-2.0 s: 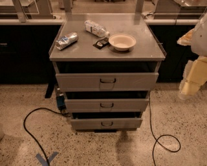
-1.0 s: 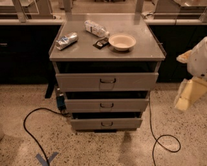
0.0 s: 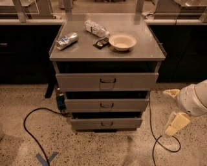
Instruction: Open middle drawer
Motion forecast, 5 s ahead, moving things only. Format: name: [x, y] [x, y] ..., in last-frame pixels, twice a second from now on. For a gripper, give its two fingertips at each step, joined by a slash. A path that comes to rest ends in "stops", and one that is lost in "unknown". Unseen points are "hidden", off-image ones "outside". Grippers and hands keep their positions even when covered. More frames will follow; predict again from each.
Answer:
robot gripper: [163, 92]/[165, 136] [152, 98]/[158, 138] [145, 101]/[151, 140] [130, 105]/[135, 141] [124, 106]/[125, 140] [127, 106]/[126, 138] [129, 106]/[128, 135] [130, 105]/[124, 135] [132, 102]/[122, 130] [133, 98]/[120, 122] [130, 94]/[119, 116]

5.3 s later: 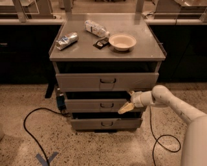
gray drawer with black handle: [107, 102] [107, 102] [107, 102] [107, 102] [107, 102] [107, 102] [107, 102] [107, 102] [107, 104] [107, 107] [107, 108]
robot gripper: [128, 91]/[119, 112] [126, 95]/[119, 118] [122, 106]/[115, 131] [123, 103]/[116, 128] [125, 96]/[116, 122] [123, 95]/[115, 119] [123, 95]/[115, 119] [123, 96]/[115, 119] [123, 98]/[116, 122] [118, 102]/[115, 125] [116, 104]/[113, 127]

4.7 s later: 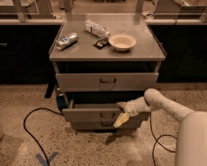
gray drawer with black handle: [107, 108] [107, 108] [107, 109] [107, 111] [107, 111] [107, 111] [107, 111] [107, 112] [107, 116] [107, 117] [107, 119]
robot gripper: [117, 103]/[114, 126] [117, 105]/[112, 128] [119, 109]/[114, 134] [120, 112]/[115, 137] [118, 112]/[114, 136] [117, 107]/[112, 132] [115, 110]/[111, 133] [115, 112]/[111, 136] [115, 115]/[112, 140] [115, 119]/[110, 146] [114, 123]/[109, 151]

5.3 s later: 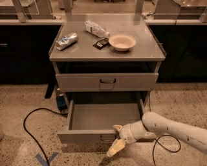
gray drawer with black handle: [107, 120] [107, 121] [107, 124] [107, 125] [107, 125] [107, 125] [107, 125] [107, 127] [107, 128] [107, 130] [107, 131]
robot gripper: [113, 126]/[108, 155] [113, 129]/[108, 158] [113, 138]/[110, 165] [113, 144]/[112, 165] [111, 142]/[110, 165] [108, 134]/[106, 165] [109, 133]/[106, 163] [111, 136]/[107, 165] [112, 139]/[108, 165] [111, 144]/[108, 165] [109, 147]/[107, 165]

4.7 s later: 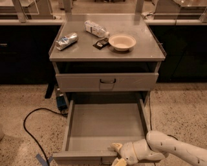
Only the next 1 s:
gray drawer with black handle: [107, 131] [107, 132] [108, 136]
robot gripper: [111, 145]/[108, 165] [107, 149]/[106, 165] [103, 157]/[103, 165]

